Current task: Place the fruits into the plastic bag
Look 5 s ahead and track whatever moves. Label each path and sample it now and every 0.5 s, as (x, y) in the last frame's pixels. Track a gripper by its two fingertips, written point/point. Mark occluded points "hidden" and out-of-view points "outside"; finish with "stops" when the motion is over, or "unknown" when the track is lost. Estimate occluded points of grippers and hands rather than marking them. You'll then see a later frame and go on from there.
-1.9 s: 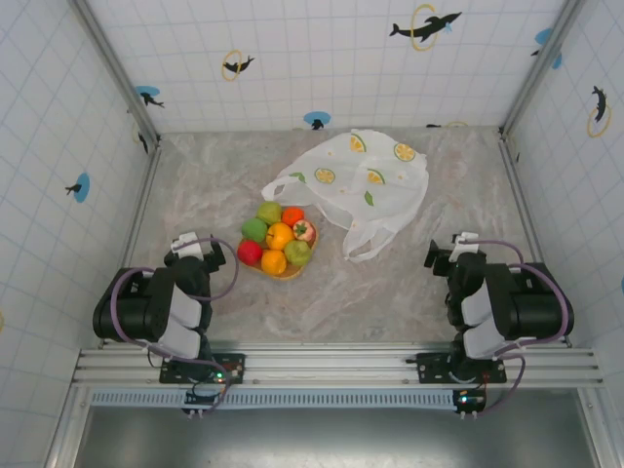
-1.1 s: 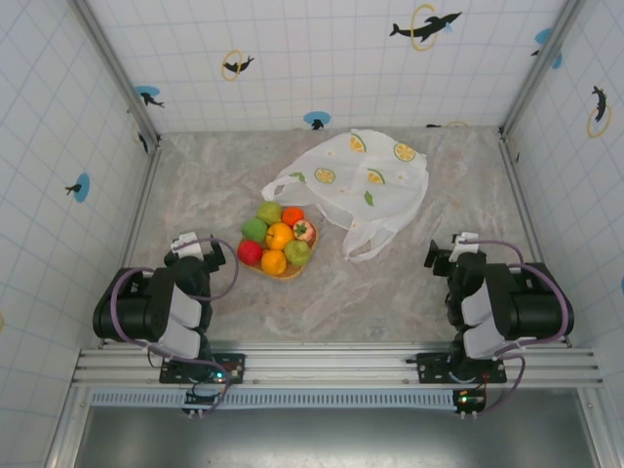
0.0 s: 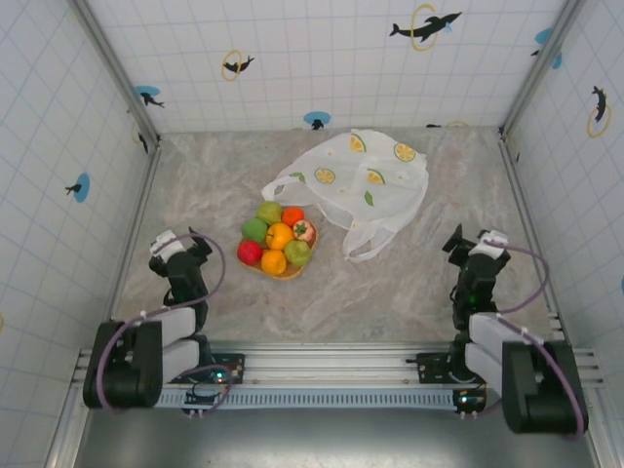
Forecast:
white lemon-print plastic bag: (359, 184) (359, 184) (359, 184) (359, 184) (360, 183) (363, 182) (390, 178) (406, 186) (408, 198) (410, 202) (406, 206)
robot's left gripper: (160, 247)/(190, 229) (181, 221)/(201, 200) (247, 187)/(273, 175) (256, 187)/(284, 180) (247, 196)/(277, 191) (246, 201)/(276, 197) (265, 200)/(293, 195) (308, 190)/(338, 194) (335, 197)/(365, 209) (352, 208)/(352, 208) (347, 197)/(347, 197)
robot's right gripper: (460, 225)/(494, 240) (433, 202)/(467, 210) (404, 222)/(438, 221) (386, 216)/(416, 207) (341, 210)/(364, 197) (351, 205)/(359, 200) (401, 178)/(401, 178) (423, 186)/(423, 186) (427, 190)/(427, 190) (426, 199)/(427, 199) (397, 210)/(421, 202)

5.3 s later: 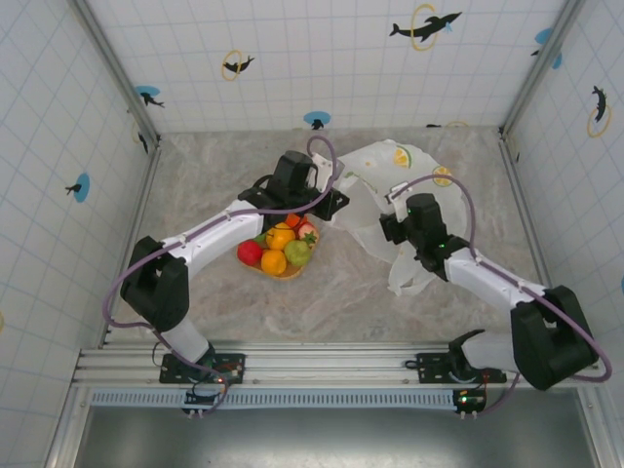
white lemon-print plastic bag: (403, 208) (405, 209) (403, 206) (406, 198) (410, 200) (411, 208) (409, 211) (406, 215) (403, 219) stops
robot's left gripper: (348, 202)/(348, 202) (321, 196)/(345, 203) (300, 226)/(327, 229) (331, 235)/(357, 239) (352, 216)/(376, 219) (355, 216)/(370, 218) (356, 225)/(356, 225) (348, 239)/(349, 239) (341, 228)/(361, 232) (328, 232)/(350, 241) (295, 225)/(321, 233)
robot's right gripper: (383, 215)/(408, 203) (404, 198)/(404, 198) (408, 189)/(408, 189) (431, 185)/(431, 185) (430, 190)/(430, 190) (426, 198)/(426, 198) (440, 181)/(440, 181) (451, 176)/(451, 176) (420, 196)/(420, 196) (414, 200)/(414, 200) (412, 201)/(412, 201)

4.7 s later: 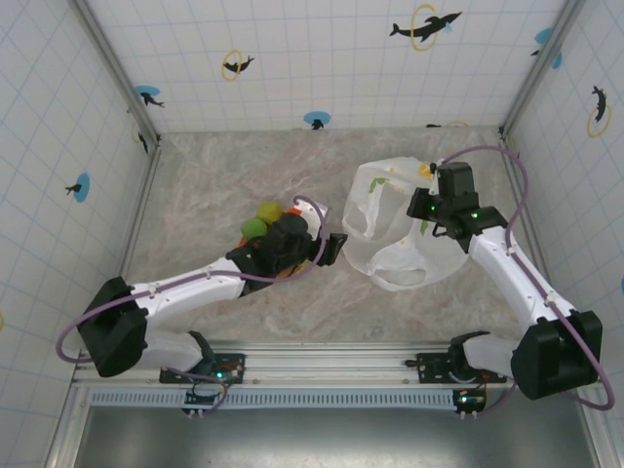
light green apple: hidden hidden hidden hidden hidden hidden hidden (327, 264) (360, 255) (380, 243) hidden
robot's left gripper: (323, 226)/(346, 237) (284, 234)/(312, 242) (289, 237)/(316, 250) (290, 239)/(315, 253) (289, 239)/(314, 254) (287, 242)/(310, 255) (290, 239)/(309, 250) (320, 268)/(336, 280) (357, 263)/(371, 273) (372, 229)/(390, 236) (385, 230)/(404, 234)
robot's right gripper: (414, 199)/(414, 199) (412, 200)/(412, 200) (413, 200)/(413, 200) (413, 204)/(413, 204) (413, 206)/(413, 206) (413, 206)/(413, 206) (414, 205)/(414, 205) (411, 204)/(411, 204) (405, 207)/(405, 207) (396, 215)/(396, 215) (394, 217)/(394, 217)

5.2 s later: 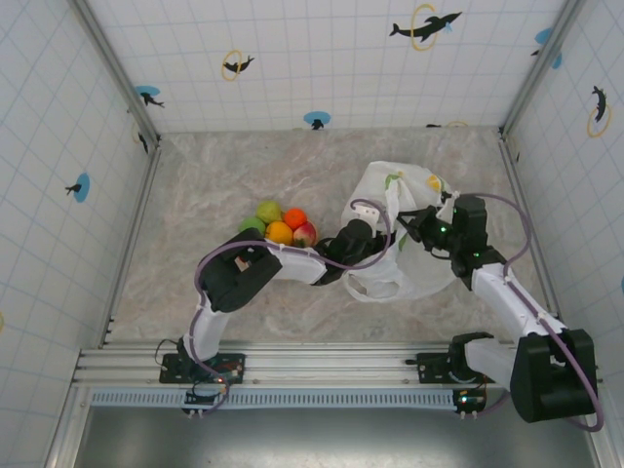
white lemon-print plastic bag: (401, 234) (402, 236) (403, 237) (406, 237) (411, 227) (405, 222) (398, 226) (392, 229) stops
light green apple: hidden hidden hidden hidden (416, 261) (431, 250) hidden hidden hidden hidden hidden
robot's left gripper: (384, 230)/(406, 235) (366, 237)/(387, 248) (331, 267)/(352, 276) (356, 264)/(367, 266) (379, 257)/(379, 257) (366, 254)/(366, 254) (315, 246)/(333, 253) (263, 255)/(290, 258) (261, 261)/(288, 266) (264, 261)/(291, 266) (269, 259)/(290, 263)
robot's right gripper: (397, 215)/(397, 215) (403, 222)/(403, 222) (403, 225)/(403, 225) (403, 225)/(403, 225) (425, 194)/(425, 194) (432, 191)/(432, 191) (410, 206)/(410, 206) (407, 198)/(407, 198) stops

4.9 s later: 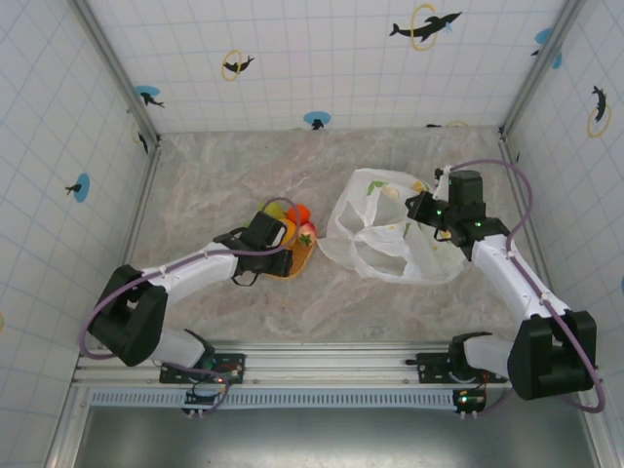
white lemon-print plastic bag: (392, 230) (392, 231) (392, 231) (399, 232) (405, 231) (404, 231) (403, 232) (403, 232) (399, 233) stops
orange: hidden (277, 256) (304, 255) (349, 257) (373, 240) (386, 226) (387, 232) (387, 237) hidden hidden (384, 241)
robot's left gripper: (268, 260)/(290, 264) (267, 257)/(287, 260) (293, 257)/(309, 263) (339, 260)/(352, 268) (370, 243)/(383, 249) (380, 235)/(396, 237) (376, 236)/(395, 240) (331, 245)/(349, 254) (286, 237)/(307, 247) (236, 237)/(265, 239) (229, 244)/(259, 249)
robot's right gripper: (406, 202)/(406, 202) (407, 204)/(407, 204) (406, 204)/(406, 204) (402, 204)/(402, 204) (398, 206)/(398, 206) (398, 207)/(398, 207) (402, 210)/(402, 210) (403, 216)/(403, 216) (400, 216)/(400, 216) (395, 215)/(395, 215) (394, 216)/(394, 216)

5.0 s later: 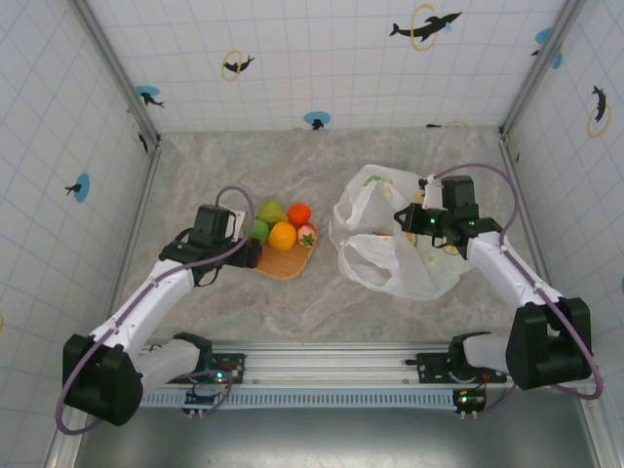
red apple: (251, 253) (251, 253) (251, 253) (251, 253) (251, 253) (248, 251) (290, 247) (329, 241) (364, 234) (378, 228) (382, 225)
robot's left gripper: (229, 244)/(259, 249) (225, 243)/(256, 251) (225, 247)/(256, 256) (234, 246)/(261, 255) (238, 251)/(262, 258) (239, 251)/(258, 256) (278, 244)/(293, 252) (333, 242)/(346, 251) (366, 237)/(379, 245) (378, 218)/(392, 220) (379, 217)/(397, 220)

